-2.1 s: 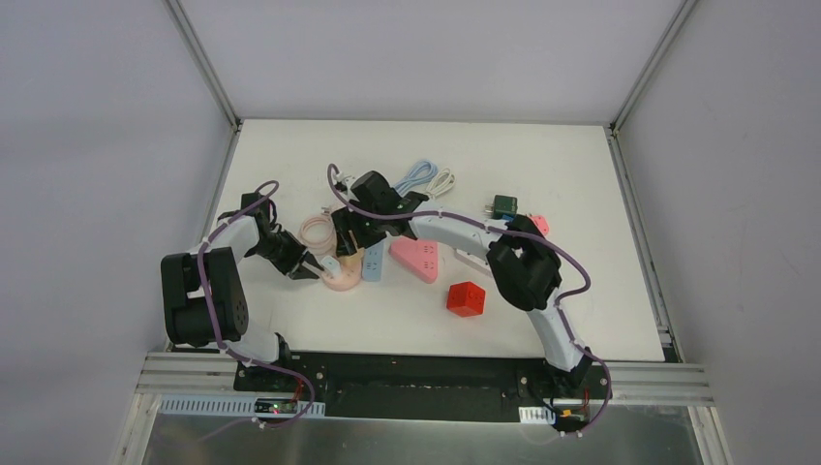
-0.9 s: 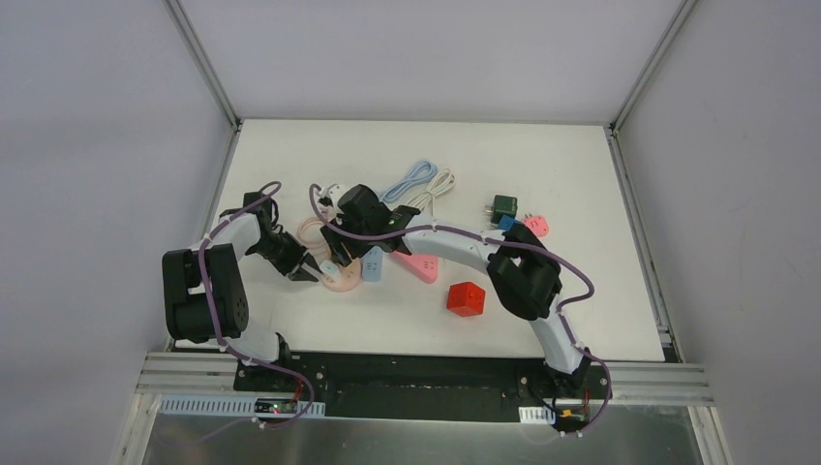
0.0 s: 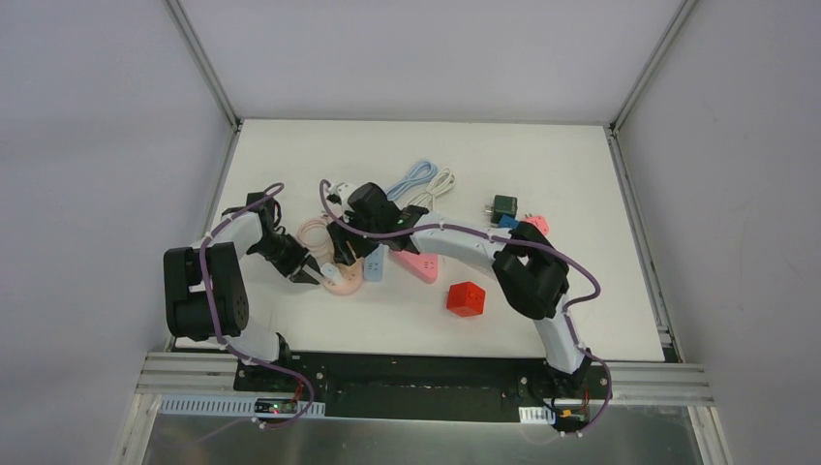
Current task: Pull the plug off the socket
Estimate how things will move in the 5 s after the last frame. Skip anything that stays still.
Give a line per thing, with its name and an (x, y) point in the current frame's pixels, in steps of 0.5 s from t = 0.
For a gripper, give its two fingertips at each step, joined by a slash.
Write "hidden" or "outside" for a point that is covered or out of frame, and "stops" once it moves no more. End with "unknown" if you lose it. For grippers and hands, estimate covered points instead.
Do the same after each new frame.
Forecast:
tan cube adapter: (349, 262) (346, 261) (345, 260) (344, 259) (342, 258) (341, 257) (344, 257) hidden (324, 226) (351, 203) (355, 228)
robot's left gripper: (316, 282)/(320, 277) (316, 280)/(322, 274) (309, 257)/(319, 247) (316, 263)/(322, 257) (317, 267)/(327, 258) (316, 271)/(323, 264) (317, 273)/(321, 268) (317, 275)/(321, 271) (318, 275)/(321, 271) (312, 280)/(326, 265) (301, 273)/(324, 252)
robot's right gripper: (336, 259)/(352, 246) (333, 260)/(349, 246) (331, 256)/(349, 244) (331, 255)/(349, 243) (333, 254)/(350, 244) (331, 253)/(349, 242) (332, 254)/(349, 243) (332, 246)/(350, 236) (319, 234)/(337, 222) (346, 204)/(365, 200) (343, 227)/(366, 223)

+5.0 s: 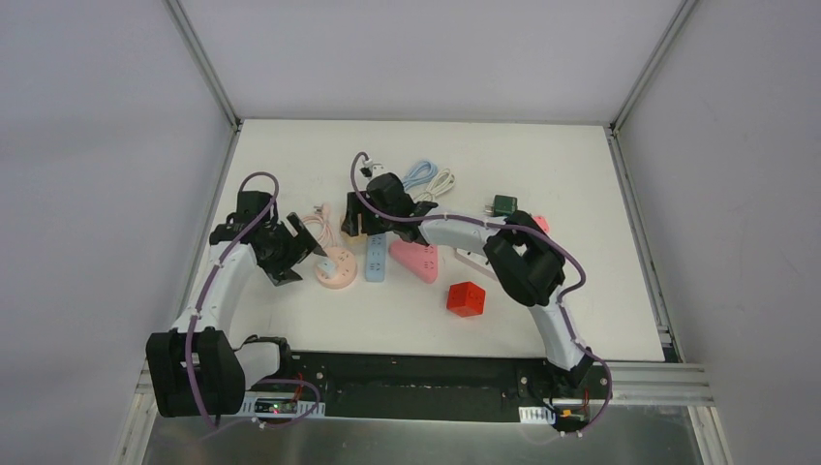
tan cube adapter: (355, 229) (354, 222) (349, 214) (345, 207) (345, 207) (345, 207) hidden (345, 207) stops
robot's left gripper: (301, 274)/(324, 253) (292, 267)/(316, 246) (292, 269)/(309, 252) (303, 264)/(314, 252) (312, 264)/(319, 256) (316, 266)/(320, 261) (316, 266)/(319, 262) (317, 272)/(320, 268) stops
robot's right gripper: (344, 227)/(366, 224) (338, 213)/(369, 207) (307, 273)/(330, 250) (310, 279)/(333, 256) (325, 264)/(332, 257) (324, 266)/(333, 257) (329, 254)/(335, 249) (328, 264)/(334, 259) (327, 267)/(333, 260) stops

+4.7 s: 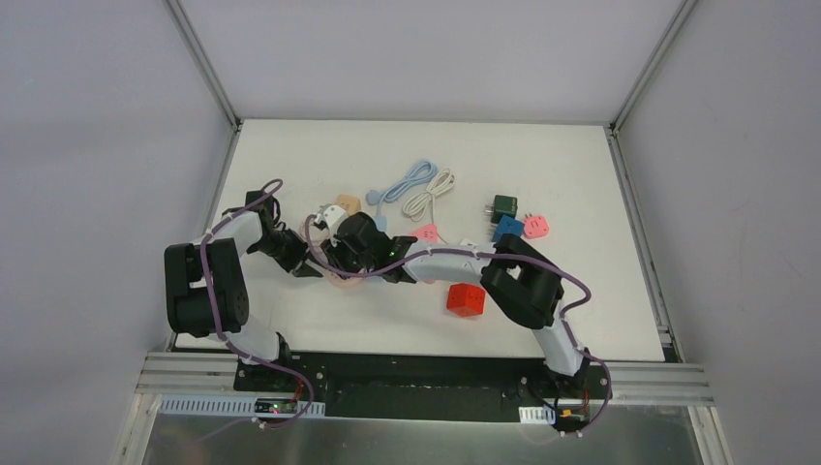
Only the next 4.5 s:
robot's left gripper: (319, 275)/(323, 270) (320, 275)/(329, 264) (324, 273)/(333, 263) (325, 274)/(334, 264) (316, 266)/(335, 247) (307, 252)/(330, 231) (311, 248)/(341, 230) (285, 247)/(319, 232) (246, 263)/(285, 250) unknown
robot's right gripper: (330, 267)/(336, 260) (330, 269)/(335, 262) (334, 266)/(340, 260) (323, 260)/(328, 252) (357, 250)/(364, 244) (387, 299)/(394, 293) (395, 305)/(423, 294) (467, 242)/(506, 241) (650, 234)/(684, 248) unknown

